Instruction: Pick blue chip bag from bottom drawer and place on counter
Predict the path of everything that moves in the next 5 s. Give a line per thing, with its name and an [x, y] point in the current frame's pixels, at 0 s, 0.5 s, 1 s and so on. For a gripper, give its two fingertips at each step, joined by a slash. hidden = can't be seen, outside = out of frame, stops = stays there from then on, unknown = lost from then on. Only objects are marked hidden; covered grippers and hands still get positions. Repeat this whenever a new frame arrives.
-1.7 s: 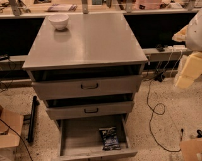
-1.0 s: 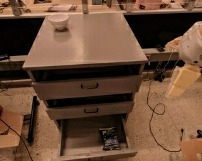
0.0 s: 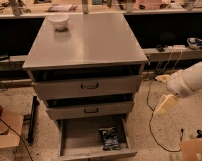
robot gripper: [156, 78]/[157, 114] [154, 82]/[153, 117] [151, 86]/[150, 121] [148, 96]/[148, 127] [146, 105]/[148, 133] [140, 108]/[142, 135] [134, 111]/[136, 137] [127, 115]/[128, 140] [121, 119]/[122, 143] [119, 122]/[119, 145] [116, 126]/[113, 147]

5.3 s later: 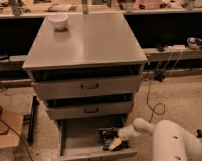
blue chip bag: [110, 139] [110, 139] [110, 140] [110, 139] [110, 135] [110, 131] [111, 131] [111, 128] [112, 123] [113, 114] [111, 100]
robot gripper: [113, 128]/[110, 149] [112, 131]/[109, 147] [111, 133]/[109, 145] [111, 133]/[109, 143] [112, 130]/[110, 140] [112, 127]/[110, 137] [113, 126]/[112, 139] [114, 122]/[115, 137] [116, 116]/[119, 133] [117, 107]/[121, 125] [115, 93]/[119, 111]

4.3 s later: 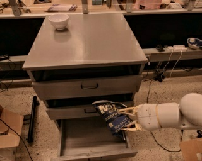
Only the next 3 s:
blue chip bag: [114, 119] [112, 105] [110, 91] [107, 73] [104, 50] [101, 37] [99, 30]
robot gripper: [118, 111]/[121, 129] [116, 98]/[119, 115] [113, 85]/[117, 102] [109, 67]/[115, 84] [106, 44]/[112, 60] [104, 30]/[110, 47] [101, 24]/[107, 39]

